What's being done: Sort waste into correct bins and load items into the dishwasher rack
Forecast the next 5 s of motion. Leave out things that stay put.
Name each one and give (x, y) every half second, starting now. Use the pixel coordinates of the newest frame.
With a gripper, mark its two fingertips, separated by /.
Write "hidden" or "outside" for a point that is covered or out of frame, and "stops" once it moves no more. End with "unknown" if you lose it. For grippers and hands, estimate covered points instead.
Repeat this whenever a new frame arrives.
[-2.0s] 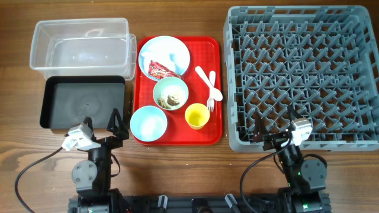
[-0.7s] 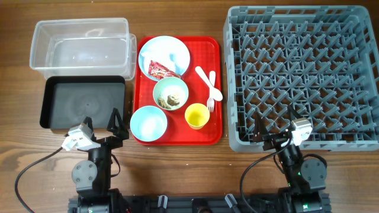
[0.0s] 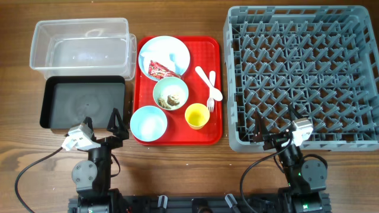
red wrapper: (163, 72) (163, 72) (163, 72) (163, 72) (163, 72) (163, 72) (164, 72) (166, 71) (157, 65) (114, 43) (106, 54)
robot's left gripper: (90, 117)/(115, 109) (94, 116)/(119, 110) (92, 103)/(120, 99) (109, 56)/(139, 53) (142, 37)/(172, 35) (150, 45)/(177, 38) (151, 67)/(174, 57) (163, 64)/(165, 63) (162, 49)/(162, 49) (100, 31)/(100, 30) (83, 49)/(90, 28)
robot's right gripper: (257, 112)/(288, 105) (259, 111)/(291, 103) (263, 102)/(299, 93) (257, 77)/(292, 67) (249, 61)/(280, 55) (245, 70)/(274, 66) stops

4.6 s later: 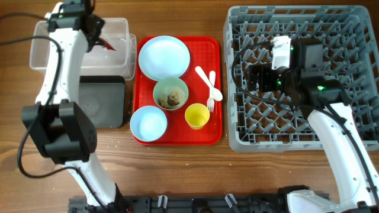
red wrapper: (105, 44) (106, 57) (107, 67) (107, 67) (107, 67) (107, 67) (107, 67) (107, 67) hidden hidden (107, 67)
green bowl: (171, 93) (171, 93) (171, 93) (171, 93) (171, 93) (171, 93) (171, 93) (163, 91) (124, 85) (103, 89) (92, 89)
rice and food scraps: (171, 98) (171, 98) (171, 98) (171, 98) (171, 98) (171, 97) (172, 97) (164, 95) (124, 89) (102, 96) (91, 105)
robot's left gripper: (91, 34)/(91, 34) (82, 49)/(90, 27) (87, 38)/(109, 22) (161, 70)/(183, 66) (183, 90)/(198, 88) (186, 90)/(194, 89) (189, 92)/(189, 92) (190, 85)/(190, 85) (143, 76)/(143, 76) (111, 78)/(111, 78) (89, 81)/(88, 81)
robot's right gripper: (245, 72)/(274, 68) (245, 72)/(274, 68) (245, 72)/(274, 67) (251, 68)/(281, 68) (265, 69)/(295, 74) stops

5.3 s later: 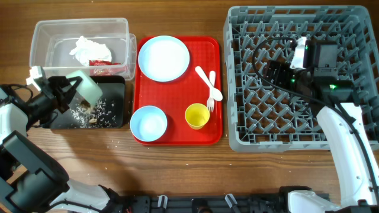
green bowl: (85, 87) (85, 84) (86, 83) (120, 70) (157, 84) (165, 92) stops
yellow cup: (197, 116) (197, 116) (197, 116) (197, 116) (197, 116) (197, 116) (197, 116) (200, 114) (202, 109) (200, 96) (198, 84)
robot's left gripper: (81, 79)/(81, 79) (78, 75)/(78, 75) (76, 72)/(76, 72) (106, 63)/(106, 63) (181, 80)/(181, 80) (167, 88)/(183, 90) (179, 92)/(198, 96) (189, 109)/(196, 111) (193, 108)/(193, 108) (190, 79)/(190, 79) (191, 78)/(191, 78)
robot's right gripper: (265, 70)/(294, 74) (264, 70)/(294, 75) (263, 70)/(293, 75) (263, 68)/(293, 73) (263, 69)/(292, 73) (263, 69)/(292, 74) (263, 69)/(292, 74) (263, 70)/(292, 74) (261, 70)/(290, 74) (232, 62)/(249, 57) (203, 80)/(208, 69)

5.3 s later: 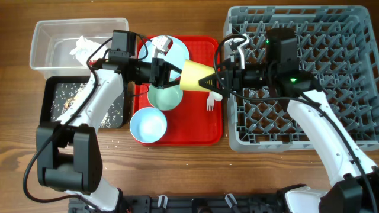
green bowl: (165, 93) (165, 93) (165, 93) (165, 93) (165, 93) (165, 93) (165, 93) (170, 96) (229, 40) (265, 9) (262, 17)
yellow cup: (197, 76) (211, 80) (243, 99) (257, 119) (255, 119) stops
robot's left gripper: (191, 78)/(191, 78) (191, 77)/(191, 75) (168, 75)/(179, 74) (161, 76)/(173, 74) (157, 71)/(170, 69) (138, 62)/(149, 59) (96, 70)/(120, 58) stops
robot's right gripper: (200, 83)/(204, 74) (212, 77)/(218, 73) (251, 105)/(269, 109) (250, 119)/(271, 122) (243, 106)/(270, 110) (216, 57)/(237, 59) (182, 87)/(195, 87) (184, 96)/(185, 96) (240, 48)/(240, 48) outside (276, 15)/(276, 15)

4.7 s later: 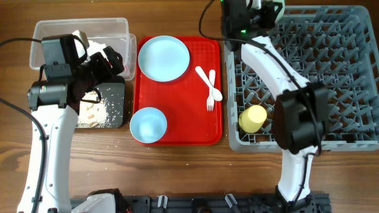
green bowl: (269, 8) (256, 23) (249, 35) (245, 39) stops
light blue bowl: (149, 125) (149, 125) (149, 125) (149, 125) (149, 125) (152, 122) (176, 101) (235, 69) (270, 56) (258, 74) (249, 89)
robot's right gripper: (281, 5)/(281, 5) (265, 19)/(266, 19) (247, 27)/(263, 16) (222, 27)/(245, 11) (167, 84)/(190, 81) (166, 117)/(174, 116) (186, 111)/(186, 111) (298, 45)/(298, 45) (277, 52)/(277, 52) (255, 69)/(264, 61) (229, 76)/(245, 62)

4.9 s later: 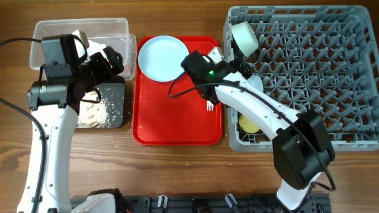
light blue plate: (164, 59) (164, 59) (164, 59) (176, 53) (205, 38) (234, 24) (265, 22) (285, 37) (281, 43) stops
robot's right gripper: (235, 78)/(248, 66) (181, 57)/(207, 41) (173, 60)/(192, 58) (181, 69)/(192, 72) (187, 72)/(187, 72) (225, 30)/(225, 30) (314, 18)/(314, 18) (300, 33)/(303, 32) (270, 35)/(302, 26) (213, 32)/(239, 23) (191, 83)/(212, 81)

